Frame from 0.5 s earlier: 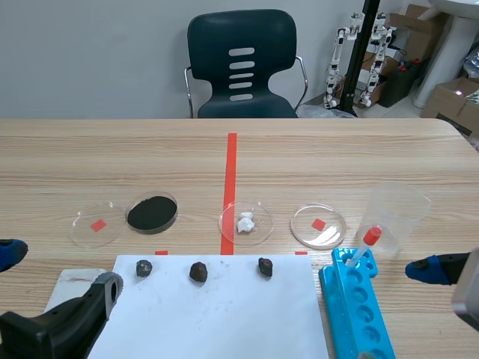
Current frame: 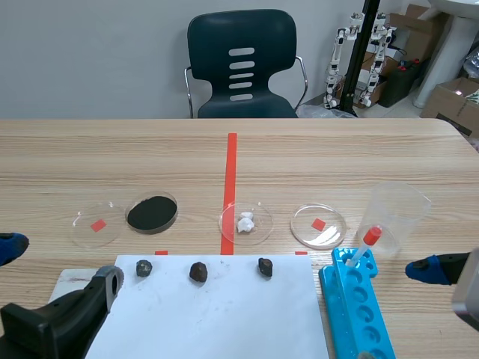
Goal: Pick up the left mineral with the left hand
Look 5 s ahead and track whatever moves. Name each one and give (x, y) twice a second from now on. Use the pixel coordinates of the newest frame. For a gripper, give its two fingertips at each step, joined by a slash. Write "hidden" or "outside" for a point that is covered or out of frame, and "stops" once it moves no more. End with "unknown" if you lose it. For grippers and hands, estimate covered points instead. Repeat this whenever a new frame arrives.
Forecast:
robot's left gripper: (23, 246)/(107, 270) (23, 246)/(107, 270) (26, 256)/(110, 270) (73, 285)/(144, 289) (106, 265)/(173, 266) (113, 256)/(176, 253) (108, 262)/(170, 260) (111, 264)/(172, 263) (117, 269)/(178, 267) (117, 269)/(177, 266) (127, 268)/(167, 267)

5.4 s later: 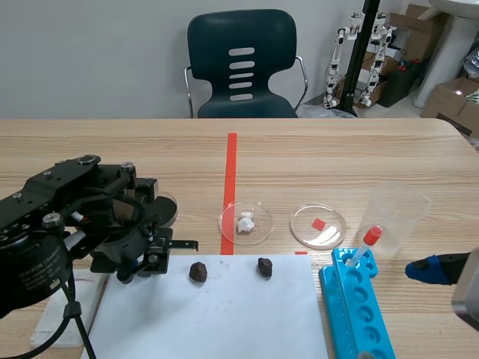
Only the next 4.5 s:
dark grey mineral: (144, 268) (144, 268) hidden (106, 221) (108, 211) (93, 224) stops
robot's left gripper: (139, 268)/(154, 267) (141, 268)/(152, 267) (141, 252)/(153, 252) (93, 238)/(106, 238) (104, 208)/(118, 213) (89, 217)/(103, 227) stops

